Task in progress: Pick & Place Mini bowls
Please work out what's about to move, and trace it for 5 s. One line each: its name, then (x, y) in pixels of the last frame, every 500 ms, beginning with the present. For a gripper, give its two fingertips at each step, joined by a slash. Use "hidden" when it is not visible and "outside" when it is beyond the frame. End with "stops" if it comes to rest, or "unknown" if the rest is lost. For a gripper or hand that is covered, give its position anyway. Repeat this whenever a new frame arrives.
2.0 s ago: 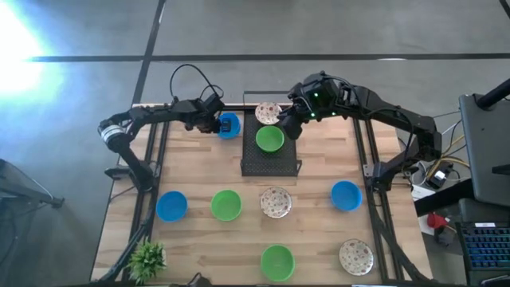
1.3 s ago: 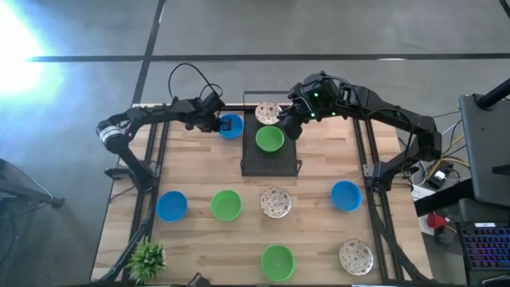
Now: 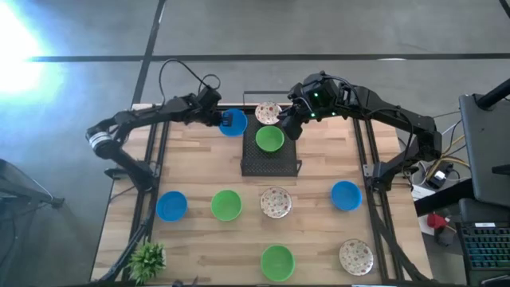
blue bowl: (233, 123) (244, 126) (257, 138) (261, 145) (266, 153) (269, 160) (267, 164) (268, 163) (268, 160) (267, 163) (266, 165)
robot's left gripper: (222, 119)/(222, 119) (235, 120)/(235, 120) (249, 129)/(249, 129) (253, 133)/(253, 133) (262, 141)/(262, 141) (263, 148)/(263, 148) (264, 154)/(264, 154) stops

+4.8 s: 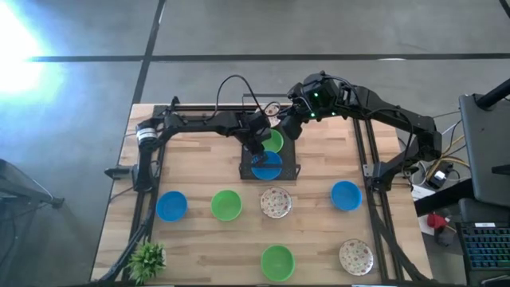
robot's left gripper: (263, 154)/(263, 155) (263, 154)/(263, 155) (263, 152)/(265, 155) (267, 149)/(268, 152) (259, 132)/(261, 135) (256, 134)/(258, 136) (256, 134)/(259, 137) (261, 136)/(263, 138) (261, 130)/(263, 132) (244, 131)/(247, 134) (224, 159)/(226, 163)

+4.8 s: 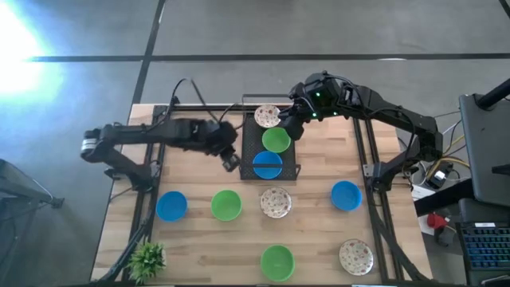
green bowl: (226, 205) (226, 205) (226, 205) (226, 205) (224, 202) (220, 182) (222, 147) (230, 129) (234, 124) (237, 121) (241, 119)
robot's left gripper: (233, 146)/(236, 149) (222, 179)/(223, 183) (220, 191)/(221, 195) (220, 193)/(221, 197) (222, 196)/(222, 196) (216, 176)/(216, 176) (212, 129)/(212, 129) (219, 113)/(219, 113) (221, 113)/(221, 113) (224, 110)/(224, 110) (229, 106)/(229, 106)
robot's right gripper: (279, 117)/(280, 114) (279, 117)/(280, 114) (279, 117)/(280, 114) (279, 117)/(280, 114) (279, 117)/(280, 114) (278, 117)/(279, 114) (264, 120)/(265, 117) (258, 122)/(259, 117) (257, 124)/(258, 113) (251, 121)/(252, 110) (248, 117)/(250, 106)

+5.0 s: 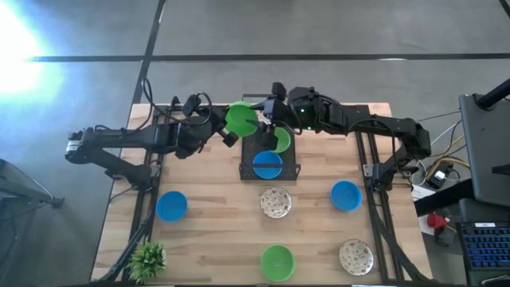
green bowl: (241, 119) (242, 121) (243, 120) (244, 117) (247, 116) (248, 116) (263, 109) (276, 118) (272, 132) (274, 135) (276, 139)
robot's right gripper: (248, 117)/(250, 106) (248, 110)/(251, 99) (250, 108)/(254, 98) (253, 111)/(257, 101) (257, 102)/(257, 102) (257, 102)/(257, 102) (271, 93)/(271, 93) (281, 111)/(281, 111) (278, 126)/(278, 126) (280, 130)/(280, 130) (280, 130)/(282, 129)

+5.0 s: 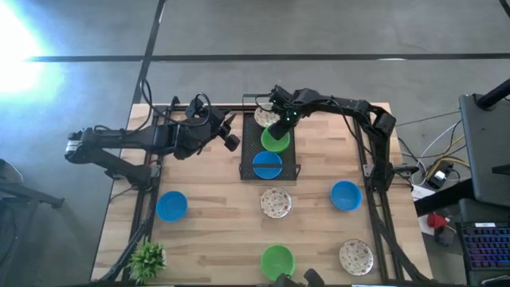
blue bowl: (171, 206) (171, 206) (171, 206) (171, 206) (171, 206) (171, 206) (171, 206) (169, 203) (187, 191) (199, 163) (225, 135)
robot's left gripper: (231, 108)/(235, 112) (231, 110)/(235, 114) (218, 143)/(221, 147) (194, 170)/(198, 172) (186, 196)/(190, 197) (188, 206)/(192, 206) (185, 205)/(189, 206) (186, 205)/(186, 205) (199, 196)/(199, 196) (207, 173)/(207, 173) (225, 139)/(225, 139)
robot's right gripper: (280, 130)/(282, 129) (284, 130)/(288, 126) (287, 115)/(289, 113) (290, 114)/(291, 112) (290, 118)/(291, 116) (290, 118)/(290, 116) (289, 117)/(289, 115) (285, 116)/(286, 114) stops

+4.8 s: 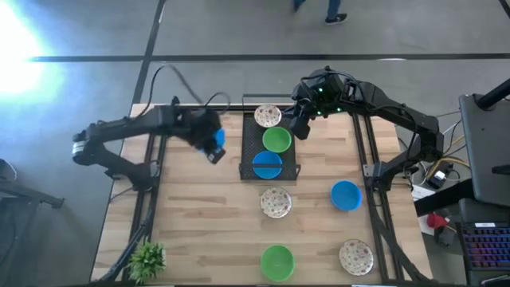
blue bowl: (210, 138) (248, 130) (254, 135) (261, 139) (257, 133) (256, 124) (258, 116) (259, 116) (260, 116) (262, 116) (268, 116)
robot's left gripper: (217, 147)/(217, 147) (243, 141)/(243, 141) (255, 154)/(255, 154) (257, 156)/(257, 156) (247, 145)/(247, 145) (247, 134)/(247, 134) (248, 128)/(248, 128) stops
robot's right gripper: (284, 115)/(284, 113) (285, 114)/(286, 112) (286, 113)/(286, 111) (285, 112)/(286, 110) (285, 112)/(285, 110) (282, 118)/(283, 116) (272, 116)/(275, 111) (270, 115)/(273, 111) (272, 112)/(273, 112) (273, 112)/(273, 112) (279, 105)/(279, 105)

